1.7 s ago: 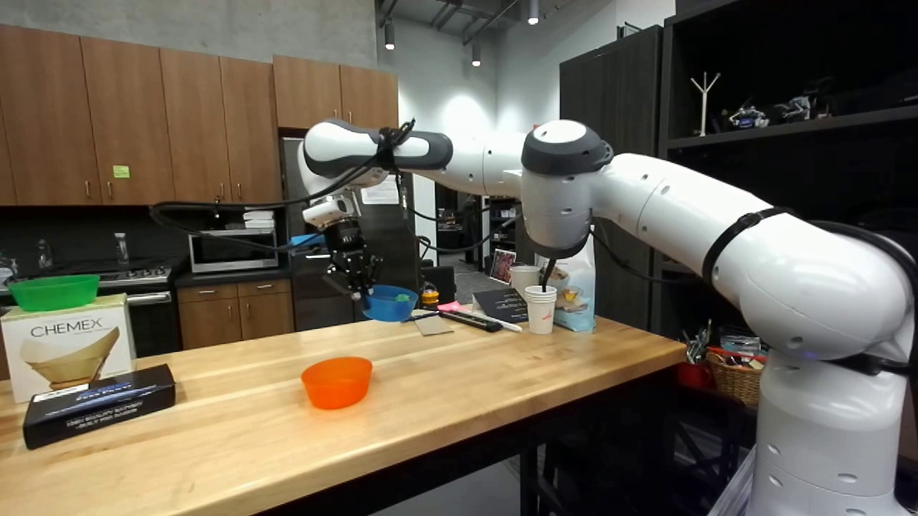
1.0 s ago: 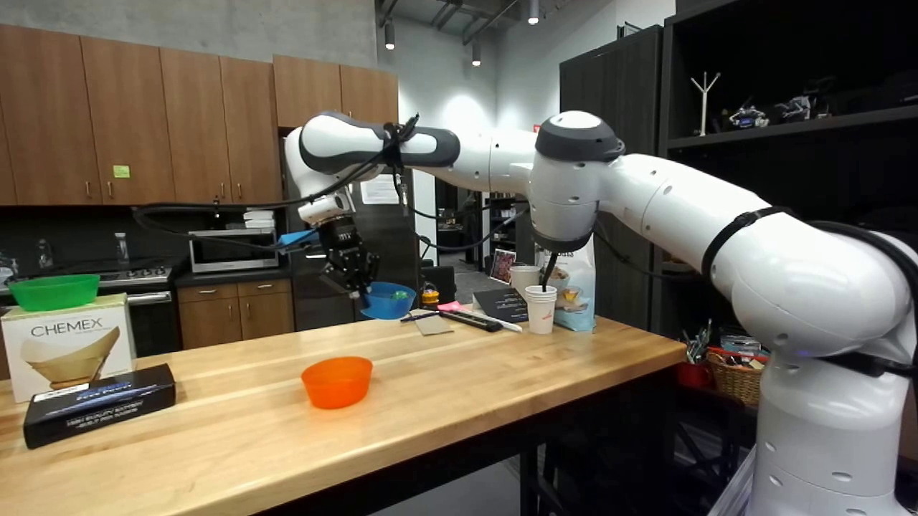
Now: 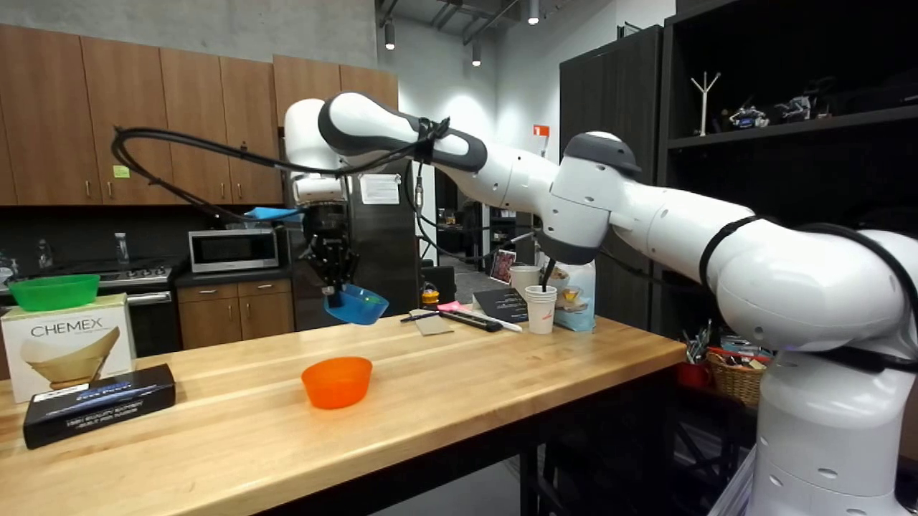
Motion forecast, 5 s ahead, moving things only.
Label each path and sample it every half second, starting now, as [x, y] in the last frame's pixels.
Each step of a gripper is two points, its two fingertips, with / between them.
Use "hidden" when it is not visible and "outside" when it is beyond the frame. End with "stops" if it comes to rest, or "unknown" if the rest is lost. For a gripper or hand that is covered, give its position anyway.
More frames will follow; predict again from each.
blue plastic bowl: [356, 304] [337, 312] [319, 319] [303, 311] [299, 303] [294, 301] [288, 299] [304, 311] [332, 332] [361, 353] [366, 360]
orange plastic bowl: [337, 383] [337, 383] [337, 383] [337, 383] [337, 383] [337, 383] [337, 383] [342, 380] [351, 375] [360, 370] [357, 369]
red and green toy strawberry: [361, 307] [345, 317] [328, 327] [314, 321] [310, 315] [304, 315] [298, 314] [312, 324] [340, 343] [368, 362] [373, 370]
gripper: [337, 309]/[339, 309] [326, 321]/[328, 321] [309, 321]/[311, 321] [274, 294]/[276, 295] [283, 285]/[285, 286] [272, 276]/[274, 278] [271, 279]/[273, 281] [266, 263]/[267, 265] [265, 264]/[267, 266] [342, 351]/[344, 353] [349, 349]/[351, 350]

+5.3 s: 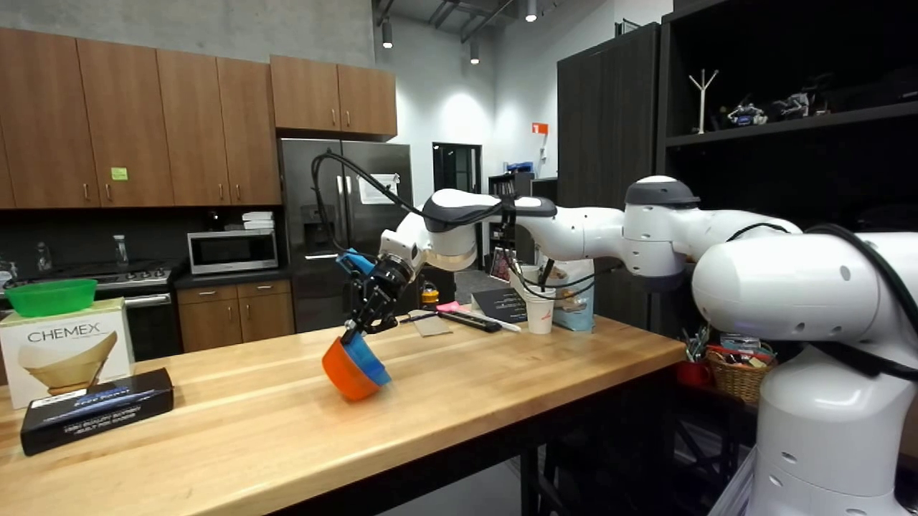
blue plastic bowl: [361, 361] [341, 341] [321, 322] [280, 276] [238, 229] [247, 248] [252, 261] [261, 266] [290, 279] [331, 297] [383, 308]
orange plastic bowl: [351, 370] [344, 378] [336, 387] stops
red and green toy strawberry: [369, 371] [348, 352] [328, 333] [306, 306] [299, 311] hidden hidden hidden hidden hidden hidden
gripper: [344, 346]/[346, 348] [327, 334]/[328, 335] [311, 309]/[313, 310] [260, 244]/[262, 246] [225, 187]/[226, 190] [240, 223]/[241, 226] [240, 226]/[241, 229] [242, 230]/[244, 233] [267, 251]/[269, 253] [298, 278]/[300, 279] [349, 299]/[352, 300]

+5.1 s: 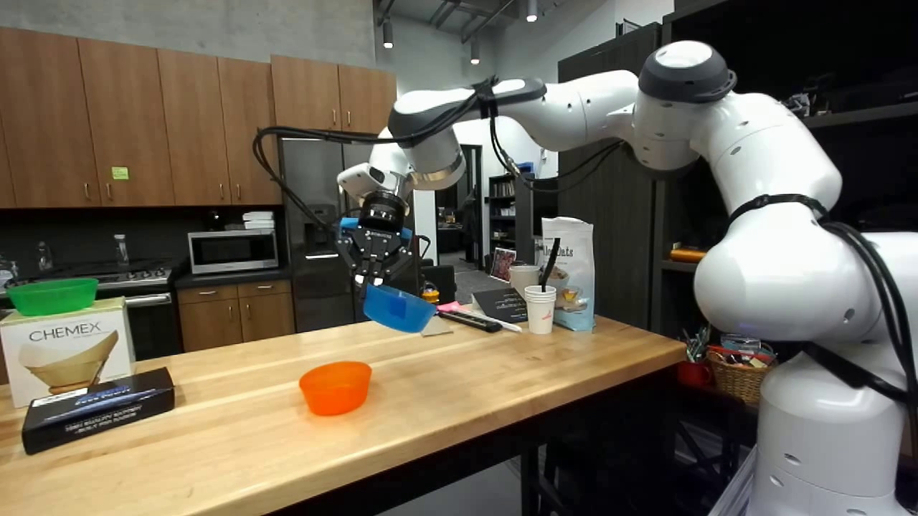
blue plastic bowl: [397, 310] [426, 296] [422, 301] [418, 311] [412, 331] [413, 343] [415, 348] [415, 349] [413, 354] [409, 361] [409, 361]
gripper: [363, 302]/[366, 303] [396, 301]/[399, 300] [391, 310]/[393, 309] [390, 319]/[392, 319] [383, 336]/[385, 336] [385, 348]/[387, 348] [385, 352]/[387, 352] [385, 353]/[387, 353] [384, 354]/[388, 354] [371, 356]/[399, 352] [351, 328]/[395, 324]

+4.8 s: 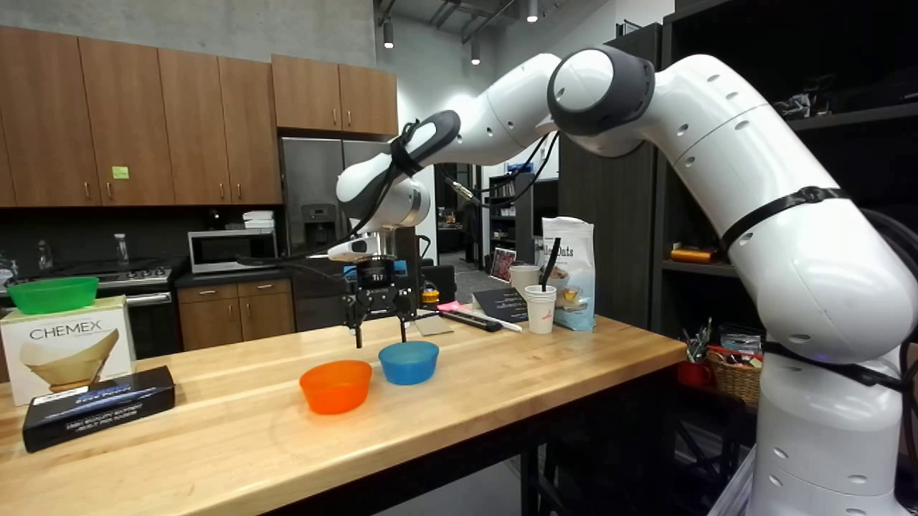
gripper: [362, 348]/[402, 343] [333, 289]/[379, 289] [305, 249]/[356, 254] [273, 221]/[330, 232] [263, 218]/[305, 228] [287, 213]/[291, 215] [294, 205]/[294, 205] [306, 204]/[307, 204] [281, 189]/[282, 189] [303, 209]/[303, 210] [420, 227]/[421, 227]

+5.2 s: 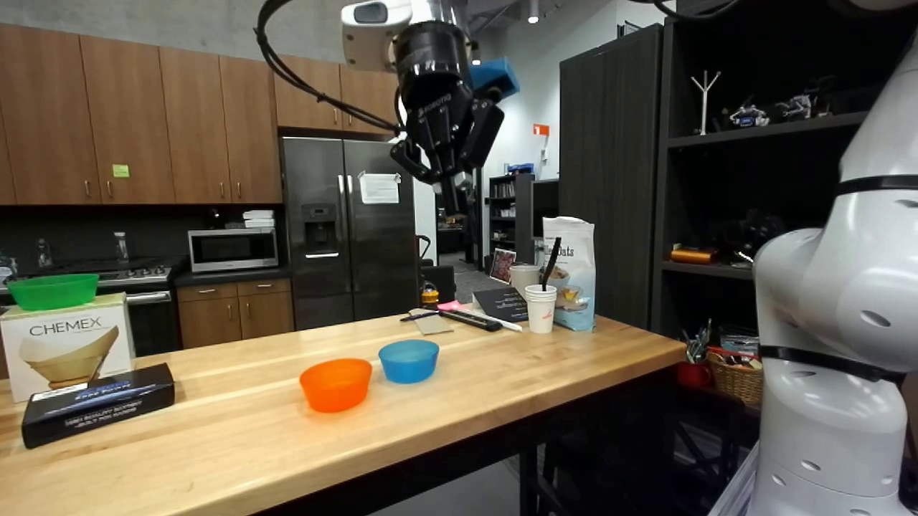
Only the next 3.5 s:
gripper: [453, 222]/[454, 222] [404, 235]/[405, 235] [366, 239]/[381, 234] [370, 240]/[373, 239] stops

